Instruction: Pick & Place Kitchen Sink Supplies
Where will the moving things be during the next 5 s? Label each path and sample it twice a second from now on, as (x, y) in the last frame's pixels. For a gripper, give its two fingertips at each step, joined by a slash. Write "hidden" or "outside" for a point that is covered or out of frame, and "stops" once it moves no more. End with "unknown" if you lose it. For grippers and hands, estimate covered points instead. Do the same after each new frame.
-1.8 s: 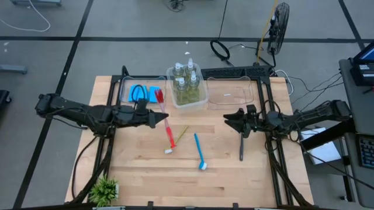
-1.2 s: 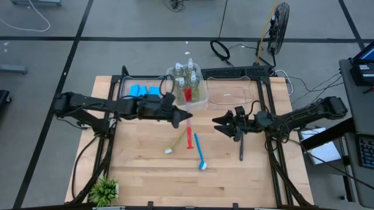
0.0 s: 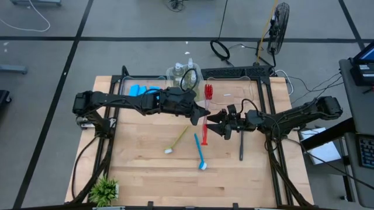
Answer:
red dish brush: (206, 115) (209, 115) (210, 116) (209, 115) (211, 113) (216, 107) (224, 99) (232, 89) (237, 86) (240, 88) (242, 89)
robot's left gripper: (209, 111)/(209, 112) (212, 112)/(212, 113) (212, 112)/(212, 112) (212, 111)/(213, 112) (212, 109)/(214, 113) (210, 112)/(211, 118) (209, 113)/(209, 119) (206, 111)/(206, 117) (205, 108)/(205, 116) (199, 99)/(200, 107) (188, 97)/(190, 104)
robot's right gripper: (206, 125)/(205, 118) (205, 124)/(205, 118) (205, 123)/(205, 120) (205, 122)/(205, 121) (206, 120)/(206, 119) (211, 113)/(211, 112) (222, 106)/(223, 105) (236, 93)/(237, 91) (243, 83)/(244, 82) (247, 85)/(246, 83) (246, 85)/(245, 84)

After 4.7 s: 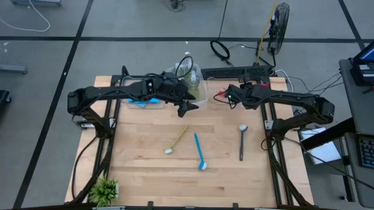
red dish brush: (243, 89) (239, 89) (234, 87) (233, 85) (232, 83) (232, 82) (232, 84) stops
robot's left gripper: (196, 98)/(198, 106) (180, 96)/(182, 103) (170, 97)/(172, 104) stops
robot's right gripper: (248, 86)/(247, 85) (239, 84)/(238, 83) (235, 84)/(235, 82) (233, 82)/(232, 80) stops

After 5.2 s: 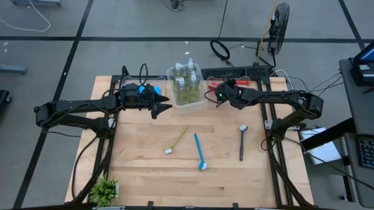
red dish brush: (228, 84) (228, 85) (230, 84) (234, 79) (229, 85) (228, 86) (228, 88) (227, 91) (227, 92) stops
robot's right gripper: (230, 83)/(229, 81) (229, 85)/(228, 82) (230, 86)/(230, 83) (236, 79)/(236, 77) (231, 85)/(231, 83) (231, 85)/(231, 82) (229, 88)/(229, 85) (229, 91)/(229, 86) (230, 89)/(231, 83) (229, 86)/(231, 82) (233, 88)/(236, 86)

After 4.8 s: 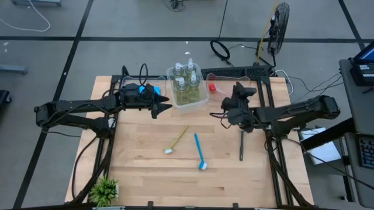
grey dish brush: (242, 142) (242, 142) (242, 142) (242, 142) (242, 142) (242, 142) (242, 142) (242, 142) (244, 143) (242, 136) (237, 123)
robot's right gripper: (235, 85)/(238, 82) (232, 92)/(233, 90) (227, 96)/(229, 94) (208, 125)/(209, 121) (226, 145)/(228, 141) (244, 142)/(247, 140) (244, 143)/(251, 140) (239, 145)/(245, 143) (242, 145)/(243, 145) (234, 159)/(234, 159) (220, 142)/(220, 142)

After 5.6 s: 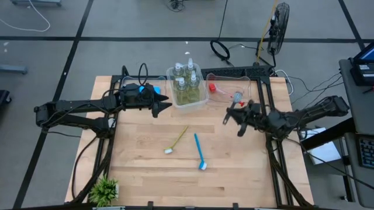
grey dish brush: (232, 108) (246, 97) (259, 86) (249, 80) (241, 79) (237, 83) (234, 87) (234, 90) (232, 92) stops
robot's left gripper: (169, 98)/(172, 104) (169, 98)/(172, 104) (169, 98)/(172, 104) (169, 98)/(172, 104) (169, 98)/(172, 104) (169, 98)/(172, 104) (169, 98)/(172, 104) (169, 98)/(172, 104) (169, 98)/(172, 104) (169, 99)/(172, 105) (171, 105)/(173, 111)
robot's right gripper: (227, 110)/(227, 109) (245, 87)/(245, 87) (250, 77)/(250, 77) (242, 72)/(242, 72) (233, 80)/(233, 79) (229, 86)/(229, 85) (229, 91)/(229, 91) (231, 93)/(232, 92) (233, 91)/(234, 87) (233, 85)/(234, 82) (227, 106)/(226, 103)

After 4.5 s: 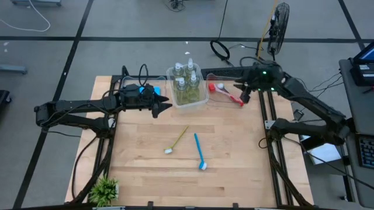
blue dish brush: (200, 152) (200, 152) (200, 152) (200, 152) (200, 152) (200, 152) (200, 152) (200, 151) (200, 149) (199, 145) (197, 139)
robot's left gripper: (169, 99)/(172, 105) (171, 105)/(173, 111) (172, 110)/(173, 116) stops
robot's right gripper: (233, 85)/(234, 82) (227, 106)/(226, 103) (217, 128)/(216, 125) (211, 136)/(209, 133) (203, 142)/(201, 140) (204, 146)/(201, 146) (203, 149)/(200, 149) (201, 151)/(198, 151) (199, 150)/(198, 150) (198, 144)/(198, 144) (196, 133)/(196, 133)

